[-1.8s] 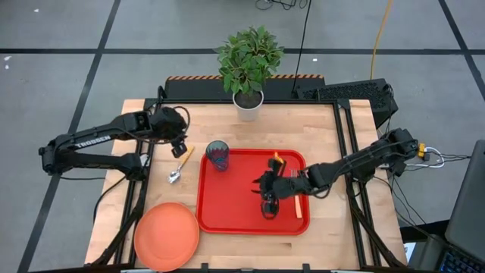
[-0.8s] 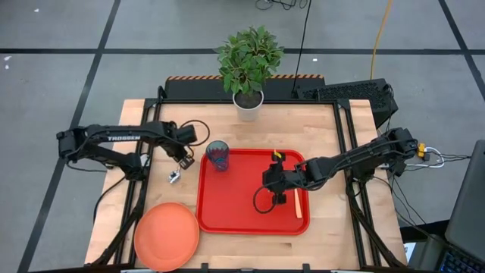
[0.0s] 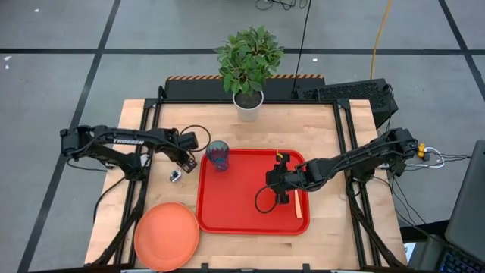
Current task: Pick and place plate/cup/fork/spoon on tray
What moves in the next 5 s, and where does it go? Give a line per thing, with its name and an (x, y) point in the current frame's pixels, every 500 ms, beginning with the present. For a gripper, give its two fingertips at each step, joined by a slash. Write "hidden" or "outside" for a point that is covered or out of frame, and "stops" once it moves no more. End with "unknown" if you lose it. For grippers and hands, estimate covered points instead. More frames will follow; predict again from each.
spoon with wooden handle: (181, 164) (185, 165) (186, 164) (185, 163) (182, 162) (179, 152) (181, 140) (202, 143) (214, 147) (216, 146) (219, 150)
robot's left gripper: (183, 159)/(185, 161) (185, 161)/(186, 163) (188, 159)/(190, 161) (186, 157)/(190, 161) (184, 158)/(185, 159) (180, 147)/(181, 149) (186, 131)/(187, 132) (204, 141)/(204, 144) (215, 144)/(215, 146) (217, 144)/(217, 147) (221, 149)/(221, 151)
robot's right gripper: (268, 180)/(268, 173) (268, 179)/(268, 172) (268, 178)/(268, 171) (267, 178)/(268, 171) (267, 178)/(268, 171) (267, 174)/(268, 167) (268, 158)/(269, 151) (263, 169)/(263, 161) (248, 166)/(248, 158) (237, 164)/(238, 156) (234, 160)/(234, 152)

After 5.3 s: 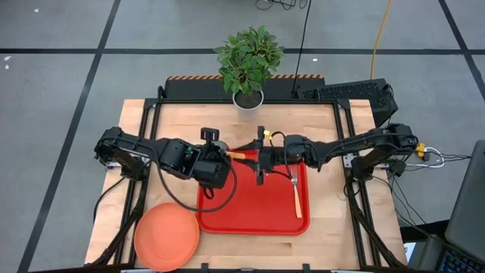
spoon with wooden handle: (221, 152) (223, 155) (224, 155) (224, 153) (231, 135) (268, 136) (276, 159) (287, 171) (284, 177) (275, 182) (268, 185)
robot's left gripper: (223, 151)/(222, 153) (225, 154)/(225, 156) (225, 154)/(225, 157) (224, 151)/(224, 158) (210, 139)/(210, 146) (197, 118)/(201, 124) (215, 135)/(216, 143) (214, 151)/(214, 159) stops
robot's right gripper: (234, 160)/(234, 152) (236, 158)/(236, 150) (236, 155)/(236, 151) (236, 154)/(236, 150) (241, 142)/(242, 138) (273, 142)/(275, 139) (278, 161)/(280, 158) (289, 173)/(291, 171) (292, 185)/(292, 185) (286, 189)/(286, 189) (285, 190)/(285, 190)

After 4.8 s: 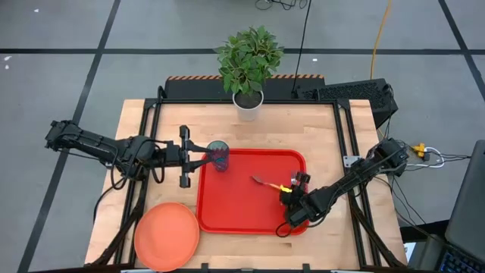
spoon with wooden handle: (269, 184) (267, 186) (268, 187) (268, 187) (268, 187) (268, 187) (269, 187) (274, 185) (283, 182) (283, 197) (284, 196)
robot's left gripper: (214, 151)/(214, 159) (214, 151)/(214, 159) (214, 151)/(214, 159) (214, 150)/(215, 157) (209, 145)/(209, 152) (207, 144)/(208, 151) (207, 144)/(208, 152) (207, 144)/(208, 152) (206, 137)/(208, 144) (207, 129)/(209, 135) (209, 128)/(210, 135)
robot's right gripper: (286, 191)/(286, 190) (283, 191)/(284, 186) (278, 192)/(280, 185) (269, 183)/(270, 176) (272, 194)/(272, 187) (273, 190)/(274, 185) (278, 191)/(279, 185) (279, 191)/(280, 190) (285, 189)/(287, 188) (284, 204)/(285, 204) (284, 199)/(286, 199)

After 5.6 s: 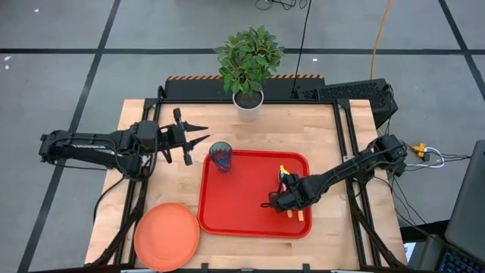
robot's left gripper: (209, 128)/(210, 135) (209, 128)/(210, 135) (208, 127)/(210, 133) (208, 126)/(209, 132) (208, 126)/(210, 132) (207, 135)/(208, 142) (193, 140)/(195, 146) (170, 186)/(173, 191) (174, 202)/(173, 209) (173, 201)/(172, 207) (174, 200)/(173, 205)
robot's right gripper: (286, 200)/(287, 200) (286, 203)/(287, 203) (283, 205)/(288, 205) (281, 205)/(287, 205) (276, 190)/(281, 187) (257, 194)/(257, 187) (264, 195)/(263, 187) (273, 189)/(272, 182) (273, 185)/(272, 178) stops

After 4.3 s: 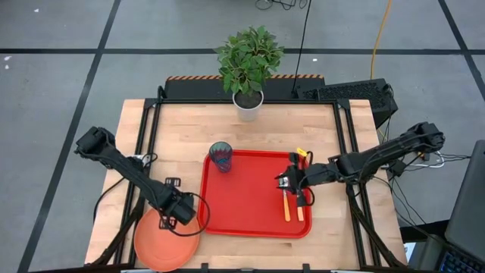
orange plate: (167, 237) (167, 237) (167, 237) (167, 240) (185, 233) (218, 218) (235, 210) (243, 203) (246, 201) stops
robot's left gripper: (174, 203)/(173, 209) (174, 199)/(173, 205) (172, 205)/(172, 205) (166, 206)/(166, 206) (175, 201)/(175, 201) (193, 198)/(193, 198) (206, 197)/(206, 197) (215, 198)/(215, 198) (216, 196)/(216, 196) stops

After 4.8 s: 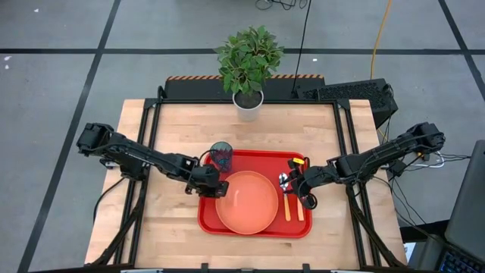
robot's left gripper: (218, 197)/(220, 197) (217, 200)/(218, 201) (212, 188)/(213, 189) (202, 181)/(203, 183) (203, 161)/(204, 163) (208, 135)/(209, 138) (208, 123)/(209, 126) (214, 123)/(215, 125) stops
robot's right gripper: (282, 191)/(280, 184) (282, 191)/(280, 184) (287, 171)/(287, 164) (296, 158)/(299, 152) (297, 180)/(300, 177) (288, 200)/(291, 198) (279, 203)/(282, 201) (276, 194)/(279, 192) (273, 196)/(275, 193) (263, 195)/(263, 194) (264, 194)/(264, 194)

